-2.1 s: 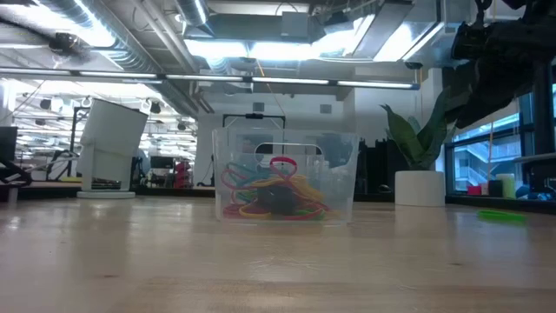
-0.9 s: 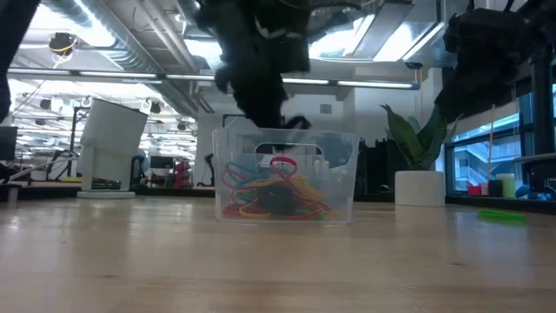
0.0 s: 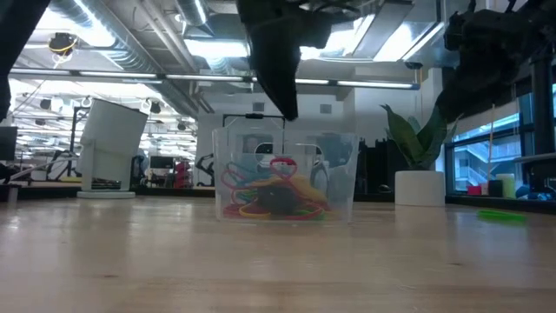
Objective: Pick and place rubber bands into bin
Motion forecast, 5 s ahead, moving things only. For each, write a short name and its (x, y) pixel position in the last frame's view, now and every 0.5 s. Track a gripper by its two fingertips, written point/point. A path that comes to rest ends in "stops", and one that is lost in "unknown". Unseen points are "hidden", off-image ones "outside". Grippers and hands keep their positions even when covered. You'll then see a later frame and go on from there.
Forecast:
black rubber band: (319, 181) (318, 181) (317, 186) (317, 193) stops
bright green rubber band: (501, 216) (501, 216) (501, 216) (501, 216) (501, 216) (449, 148) (349, 87) (290, 119) (279, 165) (280, 173) (280, 173)
robot's left gripper: (291, 121)/(293, 119) (261, 99)/(261, 98) (207, 98)/(207, 98) (151, 82)/(151, 82) (121, 98)/(121, 98) (113, 67)/(113, 67) (129, 78)/(129, 78) (135, 78)/(135, 78) (132, 81)/(132, 81) (126, 79)/(126, 79) (146, 68)/(146, 68)
robot's right gripper: (437, 109)/(438, 116) (436, 109)/(438, 116) (446, 129)/(451, 136) (499, 194)/(508, 193) (506, 232)/(518, 229) (459, 166)/(460, 166) (341, 47)/(341, 47) (282, 120)/(282, 120) (266, 145)/(280, 150) (310, 93)/(320, 99) (412, 100)/(417, 106)

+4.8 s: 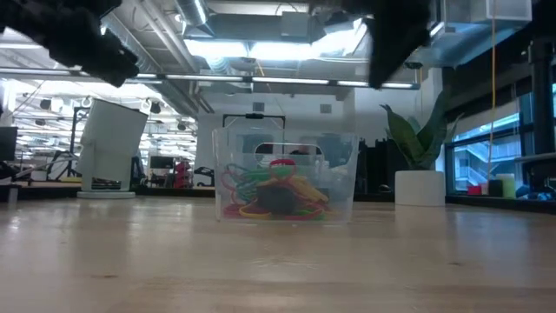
bright green rubber band: (280, 173) (280, 173) (280, 173) (280, 173) (280, 173) (280, 173) (280, 173) (280, 173) (280, 173) (275, 172) (268, 172)
dark teal rubber band: hidden hidden hidden hidden hidden hidden hidden (144, 32) (235, 81) (257, 147) (241, 179)
clear plastic bin: (285, 177) (285, 177) (285, 177) (285, 177) (285, 177) (285, 177) (285, 177) (285, 177) (285, 177) (281, 176) (274, 176)
robot's left gripper: (135, 73)/(135, 73) (111, 73)/(111, 73) outside outside outside outside outside (142, 34)/(142, 34) (283, 48)/(283, 48) (264, 151)/(264, 151) (257, 176)/(256, 176)
robot's right gripper: (368, 91)/(374, 93) (474, 120)/(474, 130) (504, 146)/(499, 155) (498, 135)/(493, 146) (493, 130)/(490, 142) (492, 128)/(488, 141) (490, 128)/(486, 141) (471, 116)/(469, 130) (465, 110)/(467, 127) (448, 99)/(454, 118) (441, 100)/(447, 118)

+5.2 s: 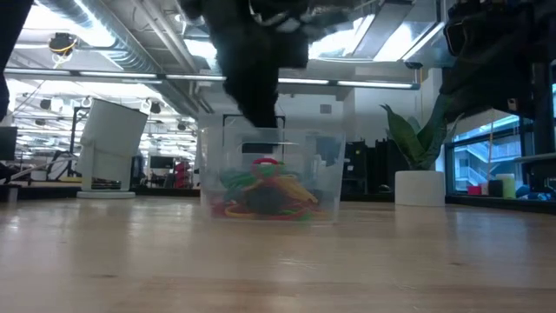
robot's left gripper: (275, 149)/(275, 146) (229, 102)/(229, 102) (135, 143)/(135, 143) (120, 149)/(120, 149) (123, 149)/(123, 149) (143, 126)/(143, 126) (170, 73)/(170, 73) (188, 63)/(188, 63) (168, 81)/(168, 81) (148, 94)/(148, 94) (141, 79)/(141, 79)
robot's right gripper: (442, 101)/(448, 118) (442, 91)/(446, 106) outside outside outside outside outside outside outside outside outside

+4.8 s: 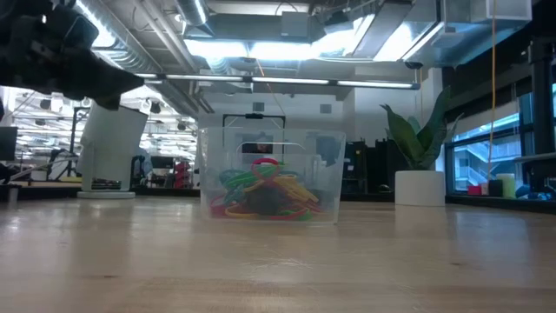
yellow rubber band: hidden hidden hidden hidden (418, 98) (319, 131) (262, 158) (269, 174) (273, 183) stops
robot's right gripper: outside outside outside outside (358, 50)/(358, 50) (269, 101)/(269, 101) (267, 130)/(274, 135) (319, 89)/(321, 93) (381, 71)/(381, 71) (449, 52)/(449, 53) (460, 99)/(460, 100)

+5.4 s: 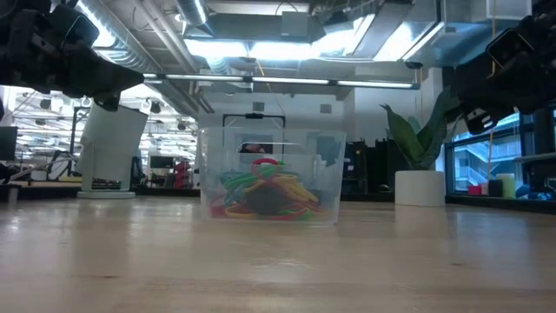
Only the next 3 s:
robot's right gripper: (460, 99)/(459, 100) (460, 99)/(459, 99) (447, 83)/(446, 84) (443, 78)/(443, 79) stops

